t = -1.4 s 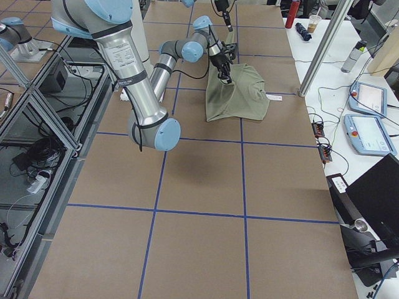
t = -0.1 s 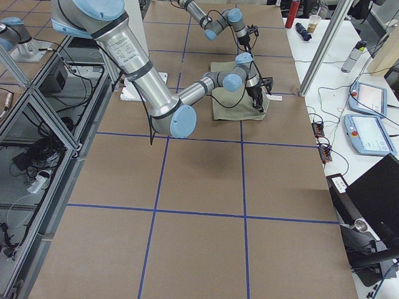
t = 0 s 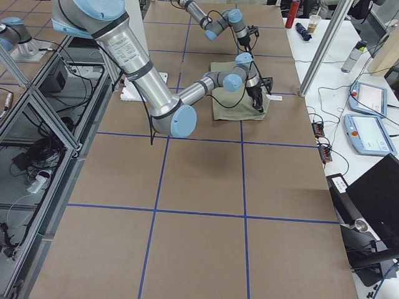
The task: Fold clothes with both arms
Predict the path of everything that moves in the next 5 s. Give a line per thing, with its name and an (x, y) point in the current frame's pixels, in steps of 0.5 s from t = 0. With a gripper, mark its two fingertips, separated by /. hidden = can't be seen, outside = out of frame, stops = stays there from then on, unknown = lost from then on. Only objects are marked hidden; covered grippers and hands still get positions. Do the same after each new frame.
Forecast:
robot's left gripper: (251, 58)/(251, 59) (251, 59)/(251, 59) (248, 54)/(247, 59) (226, 54)/(225, 59) (215, 61)/(216, 63) (214, 62)/(215, 64) (214, 63)/(214, 65) (213, 64)/(214, 66) (212, 66)/(213, 67) (214, 65)/(214, 65) (230, 53)/(230, 53)
robot's right gripper: (261, 112)/(261, 112) (261, 112)/(261, 112) (259, 105)/(259, 111) (254, 97)/(255, 108) stops

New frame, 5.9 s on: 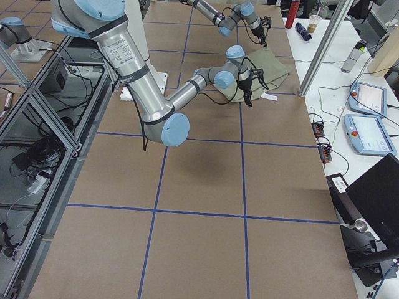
olive green shirt: (253, 75) (253, 75) (253, 75) (253, 75) (253, 75) (253, 75) (253, 75) (253, 75) (253, 75) (248, 78) (237, 86)
robot's left gripper: (265, 46)/(265, 47) (265, 40)/(264, 45) (258, 40)/(257, 46) (255, 44)/(254, 49) stops
robot's right gripper: (250, 95)/(250, 107) (244, 89)/(242, 99) (246, 89)/(243, 97) (246, 93)/(244, 100) (245, 95)/(242, 101) (244, 95)/(241, 101) (243, 96)/(242, 101) (243, 97)/(242, 100) (242, 97)/(242, 97) (228, 101)/(228, 101) (203, 102)/(203, 102)

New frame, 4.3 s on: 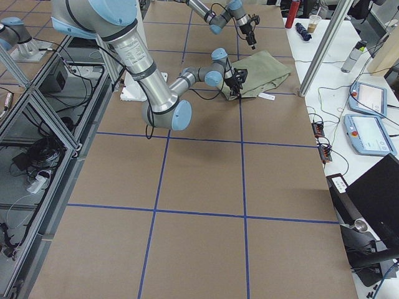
olive green shirt: (253, 75) (242, 82) (231, 89) (224, 93) (222, 94) stops
robot's right gripper: (238, 98)/(238, 98) (214, 102)/(214, 102) (195, 104)/(195, 104) (185, 105)/(185, 105) (185, 98)/(184, 103) (185, 89)/(185, 98) (180, 92)/(181, 98) (180, 95)/(181, 99) (180, 96)/(181, 99) stops

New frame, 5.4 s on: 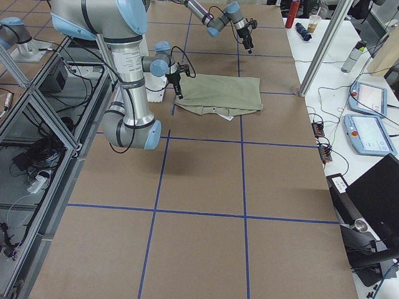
robot's right gripper: (182, 99)/(182, 99) (181, 105)/(181, 105) (175, 108)/(175, 108) (174, 108)/(174, 108) (182, 100)/(181, 105) (193, 95)/(193, 104) (196, 100)/(198, 108) (197, 104)/(199, 112) (201, 111)/(203, 118) (207, 114)/(209, 120) (218, 100)/(219, 107)

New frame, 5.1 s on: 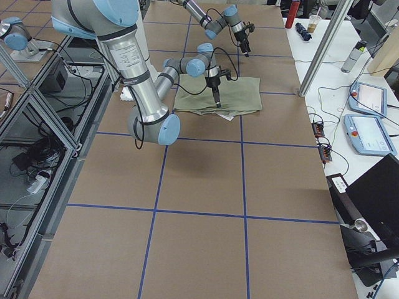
robot's left gripper: (249, 53)/(247, 58) (249, 53)/(247, 58) (248, 54)/(246, 58) (248, 54)/(246, 58) (244, 52)/(242, 55) (219, 52)/(218, 53) (198, 60)/(201, 60) (190, 68)/(193, 68) (184, 72)/(187, 72) (183, 73)/(186, 74) (183, 74)/(185, 75)
robot's right gripper: (219, 100)/(221, 107) (224, 105)/(225, 113) (228, 112)/(229, 119) (232, 117)/(234, 125) (231, 101)/(232, 112) (218, 91)/(215, 104) (202, 87)/(196, 100) (199, 87)/(192, 100) stops

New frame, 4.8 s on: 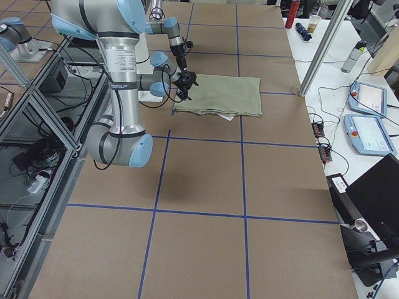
robot's right gripper: (197, 86)/(191, 99) (197, 86)/(191, 99) (197, 86)/(190, 100) (196, 88)/(189, 101) (194, 91)/(188, 101) (190, 91)/(183, 101) (187, 94)/(179, 103) (184, 96)/(178, 104) (184, 97)/(177, 105) (184, 98)/(177, 105) (181, 100)/(181, 101)

